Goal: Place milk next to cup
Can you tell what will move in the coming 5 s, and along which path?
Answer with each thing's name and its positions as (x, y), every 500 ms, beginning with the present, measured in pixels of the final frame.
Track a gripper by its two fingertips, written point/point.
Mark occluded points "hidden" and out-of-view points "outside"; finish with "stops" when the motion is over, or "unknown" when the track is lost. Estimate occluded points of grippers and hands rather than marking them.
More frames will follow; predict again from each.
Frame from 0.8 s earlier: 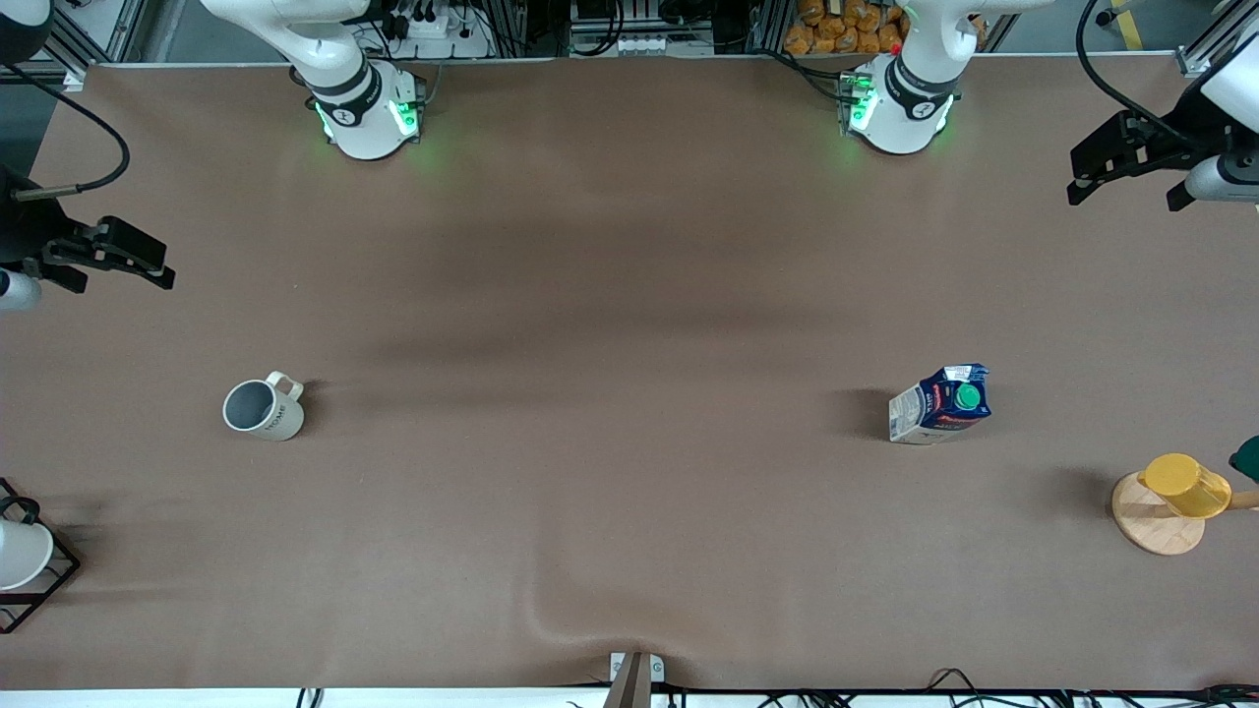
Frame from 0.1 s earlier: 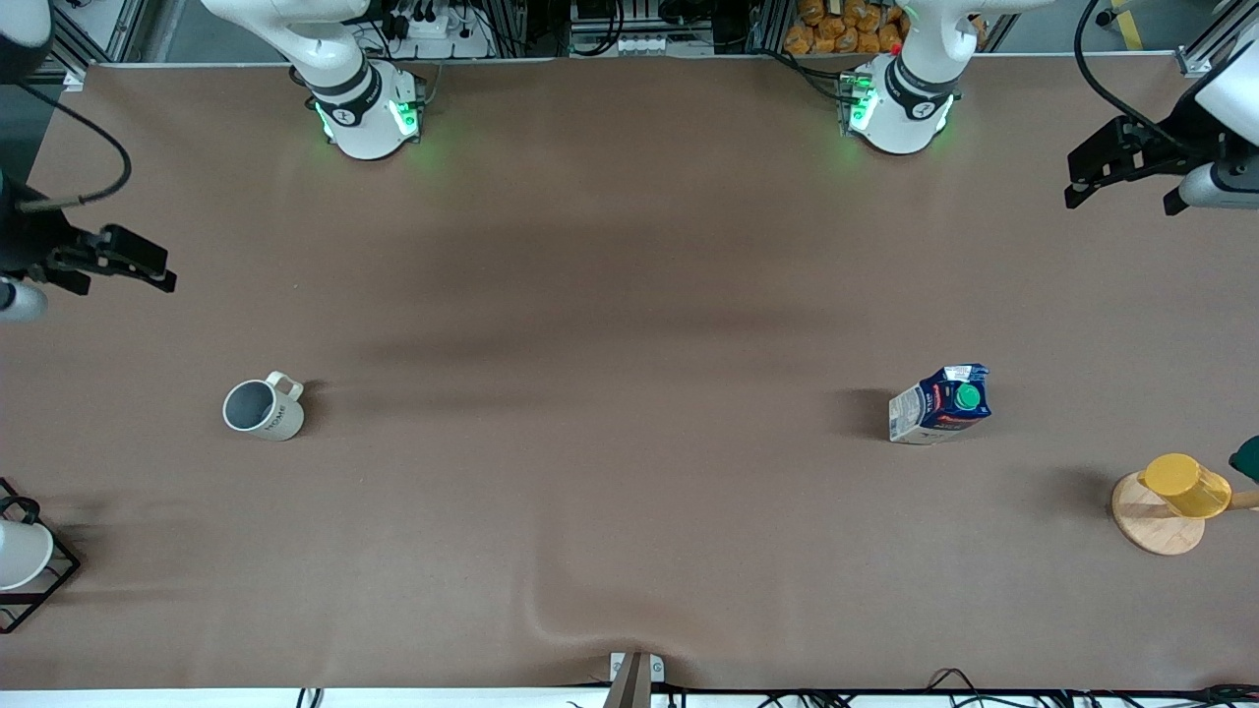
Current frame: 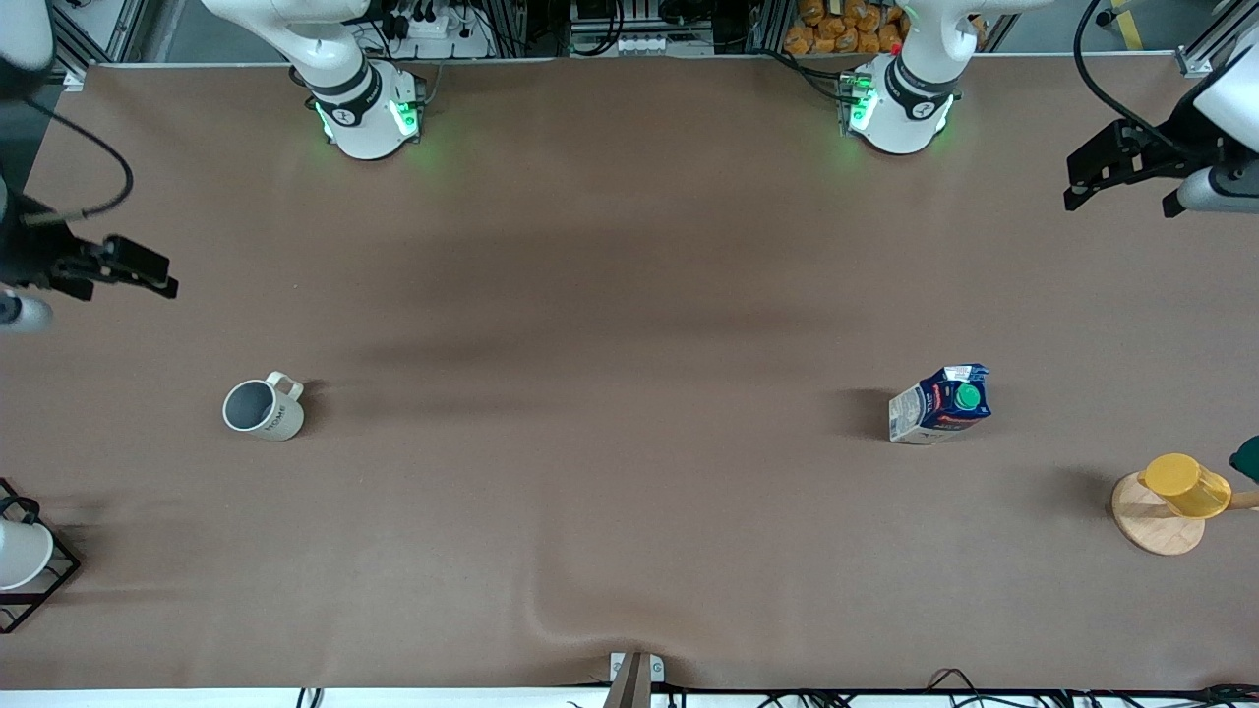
grey mug: (264, 407) (264, 407) (264, 407) (264, 407) (311, 405) (406, 396) (555, 379) (640, 368) stops
blue and white milk carton: (938, 405) (938, 405) (938, 405) (938, 405) (938, 405) (938, 405) (938, 405) (938, 405) (937, 405) (930, 399) (822, 341)
robot's left gripper: (1068, 205)/(1160, 210) (1045, 233)/(1130, 238) (990, 314)/(1063, 318) (968, 330)/(1036, 335) (963, 340)/(1030, 345) (954, 354)/(1020, 359) (942, 381)/(1005, 386) (930, 391)/(991, 396) (934, 395)/(970, 398) (947, 399)/(967, 400) (825, 325)/(846, 324)
robot's right gripper: (95, 293)/(173, 290) (152, 380)/(215, 373) (179, 415)/(233, 407) (220, 423)/(251, 417) (244, 413)/(247, 413) (387, 388)/(390, 389) (535, 369)/(538, 370) (617, 353)/(619, 355) (618, 357)/(622, 360) (582, 340)/(619, 364) (393, 370)/(451, 396)

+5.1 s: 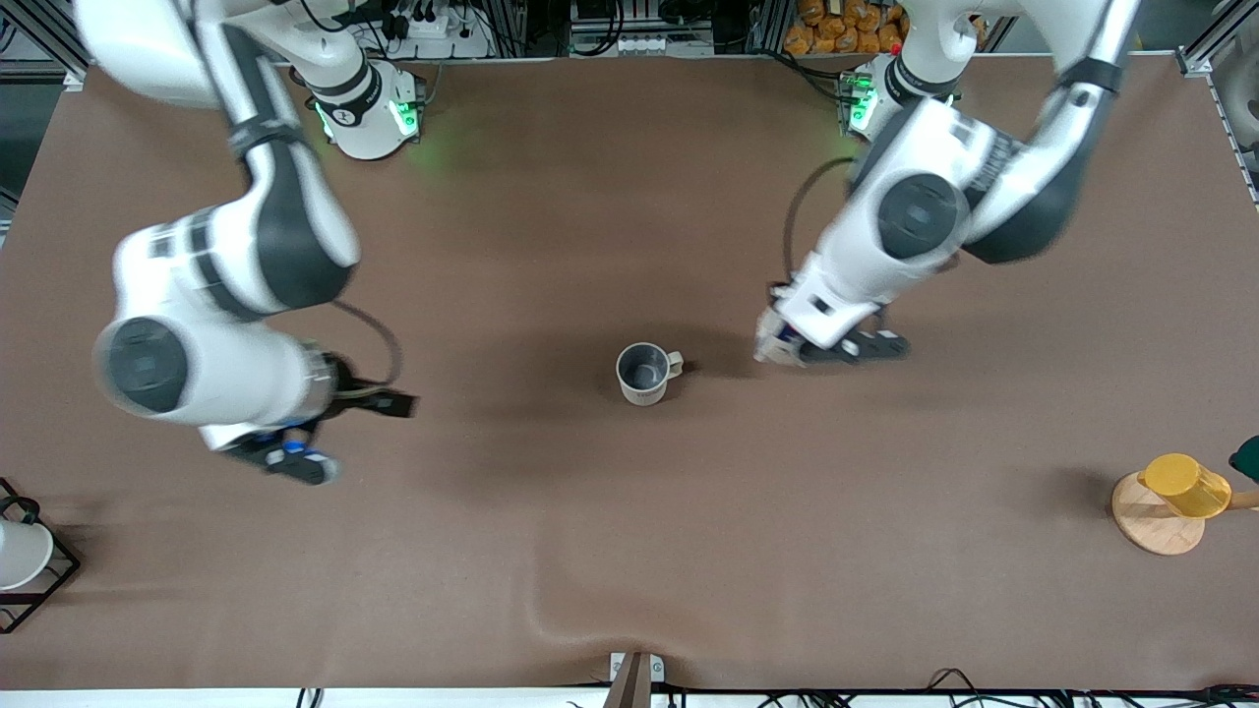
blue and white milk carton: (795, 326) (695, 283) hidden (651, 307) stops
robot's left gripper: (799, 311)/(819, 310) (670, 249)/(690, 246) (638, 258)/(657, 255) (643, 279)/(662, 276) (641, 297)/(660, 294) (638, 303)/(656, 300) (639, 309)/(657, 306) (619, 315)/(668, 307) (619, 309)/(682, 299) (791, 381)/(859, 362) (917, 357)/(989, 345)
robot's right gripper: (347, 381)/(407, 401) (219, 410)/(281, 414) (184, 356)/(249, 357) (142, 259)/(213, 259) (109, 272)/(186, 274) stops

